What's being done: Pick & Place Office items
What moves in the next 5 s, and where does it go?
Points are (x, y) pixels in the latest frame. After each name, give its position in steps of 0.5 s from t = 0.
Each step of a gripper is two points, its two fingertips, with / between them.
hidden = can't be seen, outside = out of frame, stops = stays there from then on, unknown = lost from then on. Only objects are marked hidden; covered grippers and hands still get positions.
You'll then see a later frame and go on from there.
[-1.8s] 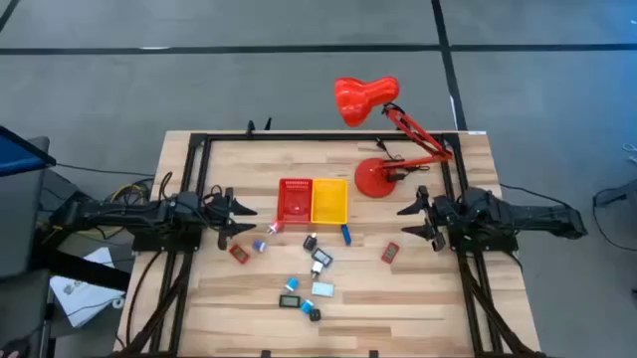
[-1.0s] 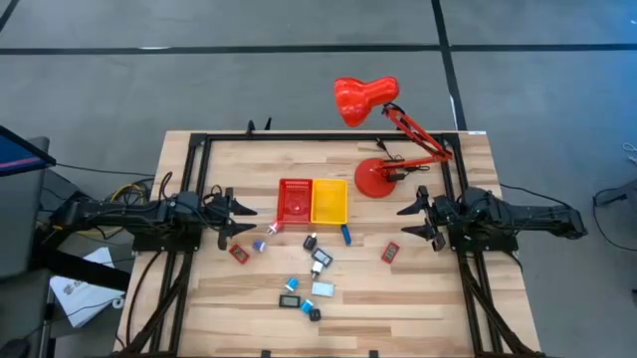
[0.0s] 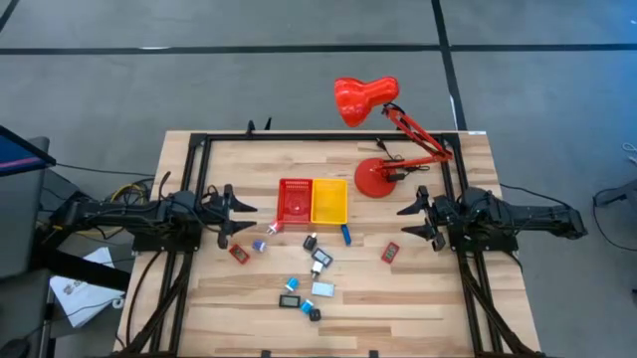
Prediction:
robot's right gripper: (401, 228)/(397, 214) (400, 225)/(397, 210) (416, 206)/(410, 192) (424, 191)/(419, 176) (446, 184)/(436, 168) (395, 191)/(397, 179) (347, 230)/(361, 221) (337, 244)/(351, 235) (339, 238)/(348, 232) (341, 237)/(347, 234) (344, 240)/(347, 238)

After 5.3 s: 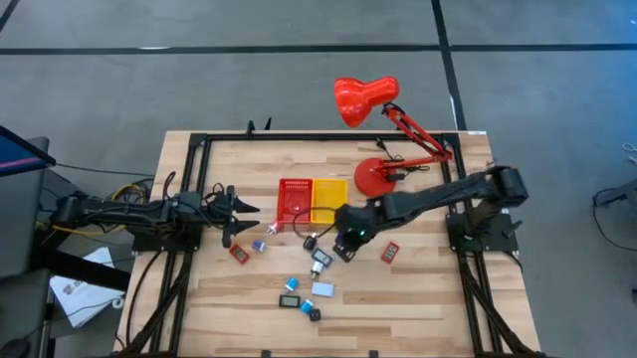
blue rectangular item: hidden (338, 204) (330, 199) (327, 192) hidden hidden hidden hidden hidden (327, 195) hidden
robot's right gripper: (345, 241)/(347, 239) (338, 200)/(339, 197) (332, 202)/(333, 199) (331, 188)/(332, 186) (325, 191)/(325, 188) (326, 193)/(326, 189) (326, 194)/(327, 191) (328, 196)/(328, 193) (328, 199)/(329, 192) (328, 197)/(329, 187) (316, 193)/(320, 183)

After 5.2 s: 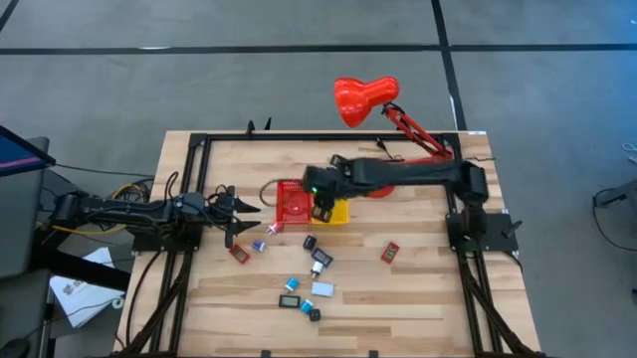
red rectangular item: (390, 253) (390, 253) (390, 253) (390, 253) (390, 253) (390, 253) (390, 253) (390, 253) hidden hidden (343, 195)
robot's left gripper: (261, 211)/(261, 223) (261, 212)/(261, 223) (261, 211)/(261, 222) (260, 209)/(261, 220) (260, 209)/(261, 219) (260, 209)/(261, 219) (260, 209)/(261, 219) (260, 209)/(261, 219) (260, 209)/(261, 219) (259, 199)/(258, 208) (229, 178)/(222, 186)
robot's right gripper: (319, 196)/(324, 184) (374, 231)/(383, 223) (393, 244)/(405, 242) (399, 261)/(398, 245) (397, 255)/(396, 238) (397, 255)/(392, 236) (398, 257)/(388, 239) (397, 262)/(386, 246) (392, 257)/(388, 250) (365, 234)/(366, 225) (343, 199)/(347, 190)

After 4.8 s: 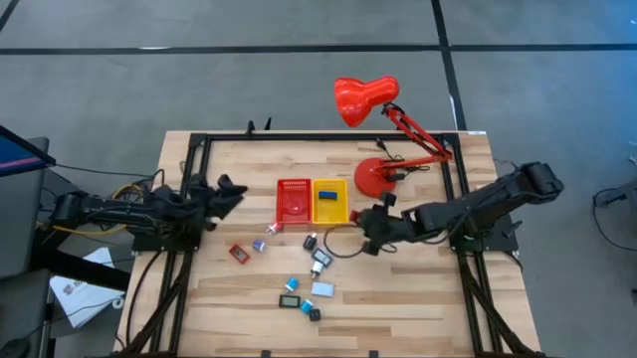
red rectangular item: (357, 217) (329, 181) (308, 176) (301, 185) (299, 187) (297, 189) (296, 190) (296, 192) (299, 194) stops
robot's left gripper: (248, 188)/(244, 197) (225, 171)/(218, 179) (277, 178)/(279, 187) (291, 185)/(294, 194) (293, 186)/(296, 195) (294, 188)/(295, 194) (294, 189)/(295, 192) (294, 187)/(295, 190) (295, 190)/(295, 194) stops
robot's right gripper: (357, 220)/(360, 212) (326, 182)/(330, 172) (311, 184)/(313, 174) (304, 194)/(305, 184) (296, 196)/(297, 187) (295, 200)/(296, 190) (295, 201)/(296, 190) (297, 211)/(300, 184) (310, 199)/(315, 169) (297, 218)/(298, 193) (296, 207)/(297, 192)

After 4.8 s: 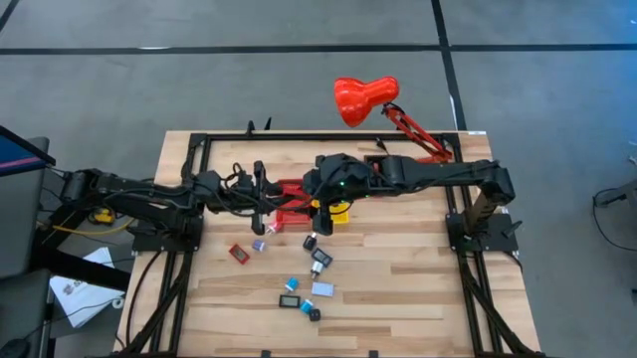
red rectangular item: (301, 196) (302, 197) (305, 198) (311, 198) (318, 198) (324, 199) stops
robot's left gripper: (295, 191)/(295, 195) (295, 193)/(295, 197) (294, 190)/(295, 199) (272, 183)/(272, 202) (255, 175)/(253, 195) (267, 182)/(267, 201) stops
robot's right gripper: (295, 210)/(297, 192) (297, 203)/(298, 196) (298, 202)/(298, 198) (311, 203)/(312, 200) (325, 205)/(325, 201) stops

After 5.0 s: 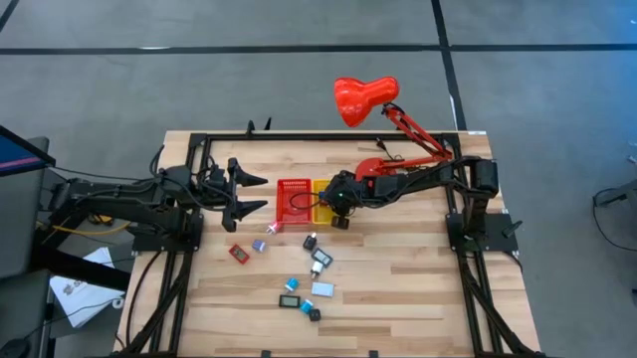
robot's left gripper: (268, 181)/(268, 201) (268, 181)/(268, 201) (268, 181)/(268, 201) (268, 181)/(268, 201) (268, 181)/(268, 201) (268, 181)/(268, 201) (268, 182)/(268, 201) (268, 181)/(268, 200) (269, 187)/(269, 202) (260, 223)/(262, 238) (259, 236)/(258, 254)
robot's right gripper: (329, 204)/(330, 200) (329, 205)/(329, 201) (329, 205)/(329, 201) (329, 206)/(330, 200) (328, 206)/(329, 199) (326, 206)/(327, 199) (313, 197)/(314, 189) (336, 221)/(339, 210) (352, 243)/(356, 223) (348, 233)/(354, 213) (345, 223)/(352, 205)

